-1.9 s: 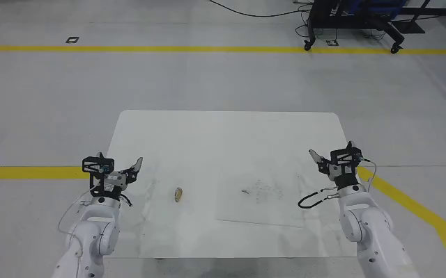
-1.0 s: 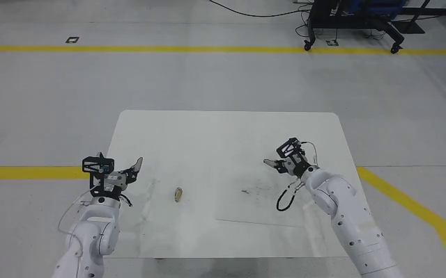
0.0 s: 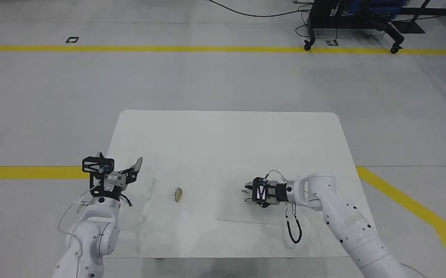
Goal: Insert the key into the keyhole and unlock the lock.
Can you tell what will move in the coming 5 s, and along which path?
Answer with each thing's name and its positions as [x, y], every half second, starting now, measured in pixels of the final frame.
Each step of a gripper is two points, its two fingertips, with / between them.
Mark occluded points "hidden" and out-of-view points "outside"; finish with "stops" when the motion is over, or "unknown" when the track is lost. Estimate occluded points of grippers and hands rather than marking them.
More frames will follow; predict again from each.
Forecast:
small silver key: [245, 192] [245, 192] [249, 187] [248, 186] [247, 182] [247, 178] [246, 174] [250, 169] [249, 170] [249, 169] [245, 164]
white sheet of paper: [259, 197] [259, 197] [263, 191] [261, 188] [260, 184] [258, 181] [257, 181] [260, 184] stops
robot's left gripper: [101, 154]/[146, 159] [101, 154]/[146, 159] [101, 154]/[146, 159] [103, 153]/[149, 160] [161, 136]/[199, 161] [192, 140]/[221, 170] [199, 143]/[222, 174] [200, 141]/[225, 170] [187, 130]/[218, 158] [183, 131]/[196, 155] [213, 144]/[214, 171]
robot's right gripper: [245, 202]/[247, 184] [242, 192]/[242, 190] [245, 185]/[245, 185] [247, 184]/[247, 184] [247, 179]/[247, 178] [246, 175]/[246, 175] [245, 173]/[245, 173] [251, 166]/[251, 166] [251, 167]/[251, 166] [252, 163]/[252, 162] [245, 160]/[245, 159]

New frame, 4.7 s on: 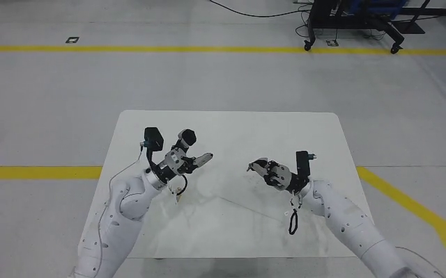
small silver key: [249, 168] [242, 161] [236, 156] [233, 156] [234, 156] [234, 156] [235, 157] [236, 166] [238, 178] [239, 181] [243, 179]
robot's left gripper: [192, 132]/[211, 158] [220, 150]/[214, 172] [223, 152]/[224, 171] [232, 155]/[234, 163] [235, 160]/[235, 160] [230, 155]/[230, 155] [229, 153]/[229, 153] [233, 172]/[234, 172] [240, 182]/[240, 183] stops
robot's right gripper: [251, 163]/[251, 163] [240, 154]/[240, 154] [240, 148]/[240, 148] [235, 150]/[235, 150] [235, 150]/[235, 150] [235, 152]/[235, 151] [241, 163]/[238, 148] [241, 174]/[248, 154] [240, 181]/[241, 172] [242, 184]/[241, 178] [241, 182]/[241, 182]

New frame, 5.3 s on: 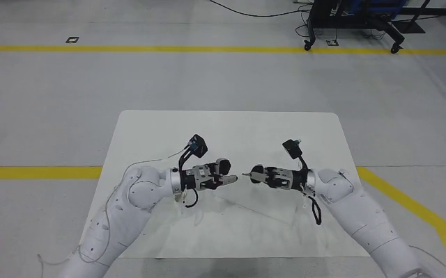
small silver key: [248, 174] [261, 167] [261, 167] [261, 167] [261, 167] [259, 168] [256, 169] [252, 169] [242, 165] [232, 160] [224, 157]
brass padlock: [178, 195] [178, 195] [178, 195] [178, 195] [179, 194] [188, 189] [200, 182] [210, 176] [212, 172] [215, 167] [216, 164]
robot's left gripper: [230, 166]/[237, 180] [208, 150]/[230, 176] [159, 184]/[188, 210] [169, 184]/[191, 202] [178, 191]/[185, 197] [180, 192]/[181, 193] [197, 168]/[198, 169] [207, 164]/[207, 164] [214, 160]/[214, 161] [220, 160]/[220, 160] [216, 159]/[216, 159]
robot's right gripper: [249, 174]/[249, 174] [262, 167]/[262, 167] [262, 167]/[262, 167] [262, 167]/[262, 167] [262, 167]/[262, 167] [262, 167]/[262, 167] [262, 167]/[262, 167] [248, 168]/[248, 168] [232, 152]/[232, 152] [217, 159]/[217, 159] [231, 150]/[231, 150]

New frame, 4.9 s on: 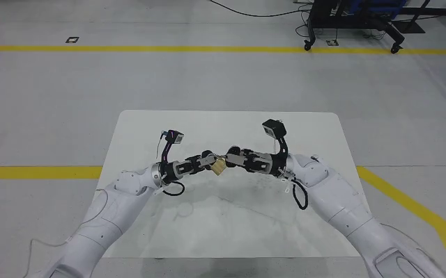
small silver key: [224, 157] [226, 156] [229, 155] [233, 154] [239, 156] [245, 156] [238, 155] [233, 154] [232, 150] [231, 146] [229, 146]
brass padlock: [217, 164] [214, 162] [212, 160] [211, 156] [216, 144] [220, 136] stops
robot's left gripper: [216, 157]/[216, 157] [215, 159]/[215, 159] [208, 161]/[208, 161] [214, 149]/[214, 149] [215, 137]/[215, 137] [224, 129]/[224, 129] [221, 128]/[221, 128] [225, 128]/[225, 127] stops
robot's right gripper: [225, 157]/[225, 156] [222, 154]/[222, 154] [229, 155]/[229, 155] [238, 158]/[238, 158] [237, 153]/[237, 153] [246, 156]/[246, 156] [241, 159]/[240, 159] [234, 155]/[234, 155] [230, 149]/[230, 149] stops

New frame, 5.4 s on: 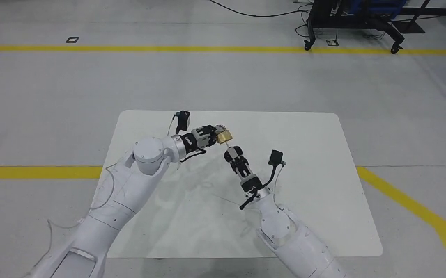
small silver key: [228, 146] [230, 145] [230, 144] [229, 143] [230, 146] [233, 149] [233, 150] [233, 150] [233, 151] [236, 149] [241, 146]
brass padlock: [223, 135] [226, 139] [226, 138] [225, 136] [228, 139] [231, 142] [231, 142] [231, 142] [231, 143] [232, 142] [235, 140]
robot's left gripper: [226, 129]/[226, 129] [231, 135]/[231, 134] [229, 132]/[229, 132] [228, 131]/[228, 131] [230, 131]/[230, 131] [235, 136]/[235, 136] [236, 137]/[236, 137] [236, 137]/[236, 137] [235, 138]/[235, 138] [236, 139]/[236, 139] [237, 135]/[237, 135]
robot's right gripper: [229, 147]/[229, 147] [230, 145]/[230, 145] [234, 144]/[236, 152] [241, 154]/[233, 163] [238, 153]/[224, 174] [235, 149]/[224, 166] [234, 150]/[230, 155] [237, 147]/[230, 156] [234, 150]/[229, 157] [235, 151]/[234, 151] [240, 146]/[240, 146]

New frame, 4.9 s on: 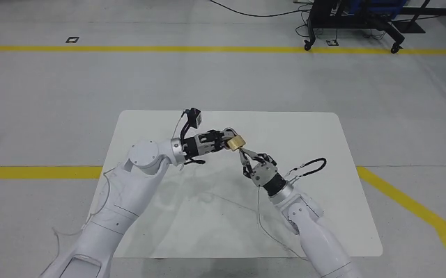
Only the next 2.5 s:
small silver key: [239, 147] [245, 144] [246, 143] [247, 168] [247, 185] [247, 183]
brass padlock: [234, 140] [236, 139] [236, 138] [240, 160] [243, 177] [245, 175]
robot's left gripper: [238, 136]/[238, 136] [237, 134]/[237, 134] [233, 129]/[233, 129] [244, 159]/[245, 159] [238, 173]/[246, 173] [232, 143]/[257, 152]
robot's right gripper: [239, 146]/[239, 147] [245, 143]/[245, 143] [283, 132]/[247, 155] [336, 137]/[280, 150] stops

